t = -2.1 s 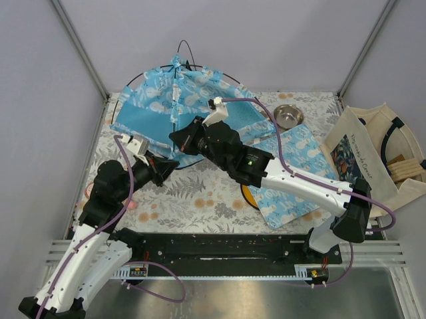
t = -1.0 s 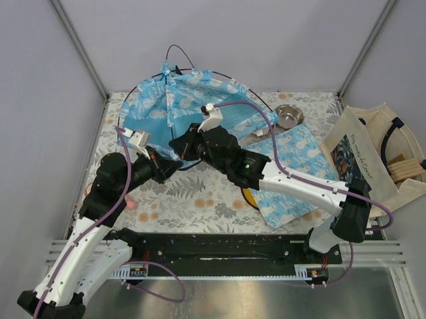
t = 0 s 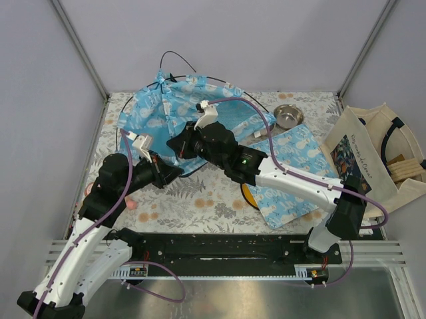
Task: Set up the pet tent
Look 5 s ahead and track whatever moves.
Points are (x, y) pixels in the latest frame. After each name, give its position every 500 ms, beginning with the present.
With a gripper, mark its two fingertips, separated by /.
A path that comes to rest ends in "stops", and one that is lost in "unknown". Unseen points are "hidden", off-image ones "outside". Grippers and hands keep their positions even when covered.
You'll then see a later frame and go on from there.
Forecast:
thin black tent pole: (161, 82) (168, 77) (171, 75) (171, 75) (171, 74) (171, 74) (171, 74) (169, 73) (167, 73) (162, 78) (158, 86)
robot's left gripper: (183, 169)/(183, 169) (182, 170)/(184, 171) (182, 166)/(183, 166) (183, 165)/(183, 165) (178, 164)/(183, 165) (175, 164)/(181, 165) (178, 166)/(178, 166) (179, 167)/(179, 167) (178, 165)/(178, 165) (178, 166)/(178, 166) (171, 166)/(179, 169)

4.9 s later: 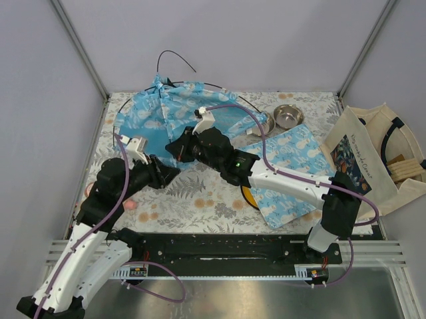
blue snowman-print pet tent: (183, 122) (187, 141) (186, 158) (186, 161) (181, 174) (181, 170) (191, 150) (185, 153) (179, 174) stops
thin black tent pole: (158, 82) (152, 107) (166, 123) (170, 128) (172, 128) (165, 125) (181, 89) (226, 73) (245, 96) stops
blue snowman-print mat: (292, 175) (292, 175) (292, 175) (292, 175) (292, 190) stops
yellow disc with black rim: (268, 186) (268, 186) (268, 186) (268, 186) (284, 161) (282, 161) (282, 161) hidden hidden (282, 161) (282, 161)
robot's left gripper: (173, 167)/(179, 168) (154, 145)/(169, 146) (143, 121)/(159, 113) (165, 122)/(170, 120) (173, 122)/(173, 122) (172, 112)/(172, 112) (173, 98)/(173, 98) (191, 110)/(191, 110) (193, 119)/(197, 134) (163, 90)/(183, 107) (162, 142)/(176, 141)
robot's right gripper: (168, 146)/(168, 146) (174, 165)/(174, 165) (191, 181)/(191, 181) (193, 183)/(194, 182) (195, 180)/(210, 174) (208, 154)/(226, 147) (228, 141)/(249, 133) (248, 136)/(270, 127) (252, 138)/(274, 129) (242, 133)/(265, 124) (228, 127)/(253, 118)

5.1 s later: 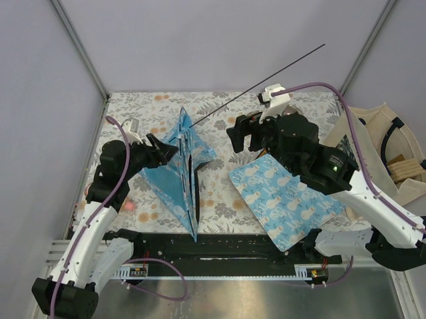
blue snowman-print pet tent: (179, 171) (181, 169) (187, 159) (189, 117) (192, 135) (192, 128) (194, 130) (196, 130) (193, 131) (189, 131) (188, 131)
thin black tent pole: (244, 93) (246, 94) (256, 99) (261, 127) (234, 181) (220, 177) (210, 201) (210, 201) (209, 198) (209, 195) (209, 192)
robot's left gripper: (165, 149)/(177, 147) (180, 160)/(187, 159) (182, 152)/(182, 152) (187, 121)/(187, 121) (172, 135)/(173, 135) (167, 118)/(175, 136) (163, 105)/(176, 124) (150, 110)/(172, 120) (146, 142)/(167, 140) (160, 161)/(177, 158) (175, 168)/(186, 161)
robot's right gripper: (228, 129)/(252, 119) (228, 130)/(252, 121) (230, 129)/(254, 120) (278, 124)/(298, 110) (273, 125)/(298, 117) (222, 186)/(240, 175) (218, 207)/(234, 198) (214, 224)/(227, 214) (212, 228)/(215, 226) (198, 204)/(198, 204) (211, 199)/(211, 199)

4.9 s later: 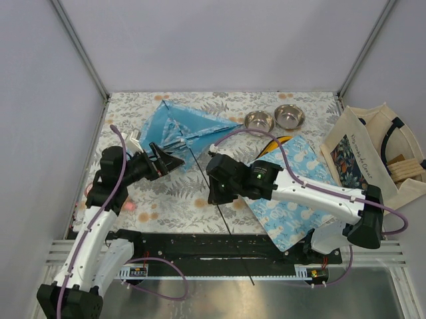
blue snowman-print pet tent: (186, 132) (195, 121) (199, 113) (197, 109) (198, 104) (200, 99) (198, 99) (197, 100) (194, 102) (178, 106) (177, 106)
thin black tent pole: (209, 193) (204, 182) (201, 172) (199, 167) (197, 161) (198, 156) (195, 155) (195, 150) (195, 143) (186, 135) (186, 132)
double steel pet bowl: (274, 120) (285, 119) (292, 119) stops
robot's left gripper: (171, 167)/(184, 161) (189, 164)/(201, 158) (190, 155)/(202, 147) (200, 149)/(205, 144) (202, 138)/(202, 138) (204, 130)/(204, 130) (203, 130)/(203, 130) (194, 128)/(205, 119) (161, 119)/(176, 115) (170, 147)/(180, 144) (167, 126)/(178, 125)
robot's right gripper: (209, 201)/(209, 201) (209, 188)/(209, 188) (197, 178)/(197, 178) (194, 173)/(195, 173) (188, 184)/(203, 182) (199, 208)/(207, 206) (199, 209)/(199, 209) (200, 202)/(200, 202) (197, 189)/(197, 189) (185, 157)/(185, 157) (185, 153)/(185, 153)

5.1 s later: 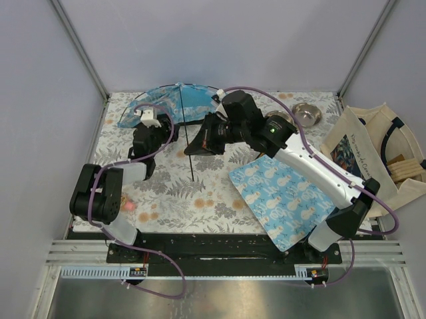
blue snowman-print pet tent: (176, 106) (175, 105) (175, 105) (174, 104) (175, 106) (176, 112) (189, 113) (224, 104) (227, 107) (221, 109) (217, 109)
thin black tent pole: (186, 132) (185, 129) (185, 127) (184, 126) (184, 128) (179, 131) (180, 131) (199, 127) (207, 116) (212, 100) (211, 91)
robot's left gripper: (167, 125)/(178, 124) (167, 118)/(175, 118) (171, 120)/(172, 119) (171, 119)/(175, 117) (177, 119)/(177, 119) (177, 127)/(177, 127) (178, 129)/(178, 129) (201, 126)/(201, 126) (209, 140)/(209, 140) (204, 151)/(204, 151) (198, 157)/(198, 157)
robot's right gripper: (186, 151)/(186, 151) (185, 147)/(185, 147) (183, 144)/(183, 144) (183, 142)/(183, 142) (182, 145)/(182, 145) (179, 144)/(179, 144) (171, 153)/(171, 153) (194, 158)/(194, 158) (202, 150)/(202, 150) (204, 128)/(204, 128) (200, 125)/(200, 125)

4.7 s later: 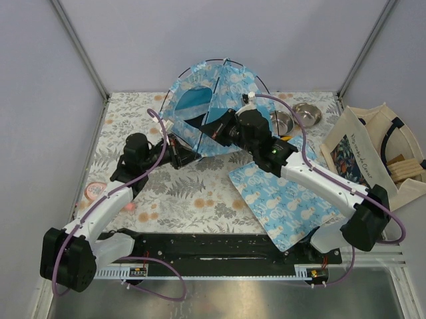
blue snowman-print pet tent: (218, 110) (216, 109) (216, 108) (216, 109) (217, 112) (222, 110) (229, 113) (233, 115) stops
thin black tent pole: (214, 93) (210, 91) (207, 90) (205, 90) (217, 92) (204, 92) (199, 94) (200, 96) (198, 95) stops
robot's left gripper: (201, 155)/(201, 155) (197, 158)/(197, 158) (196, 152)/(196, 152) (194, 151)/(194, 151) (195, 152)/(195, 152) (195, 153)/(195, 153) (194, 158)/(194, 158) (193, 159)/(193, 159) stops
robot's right gripper: (202, 127)/(202, 127) (200, 125)/(200, 125) (196, 120)/(196, 120) (189, 126)/(189, 126) (187, 138)/(196, 139) (182, 150)/(183, 150) (185, 149)/(185, 149) (188, 147)/(188, 147) (187, 141)/(187, 141) (189, 137)/(189, 137) (188, 137)/(188, 137)

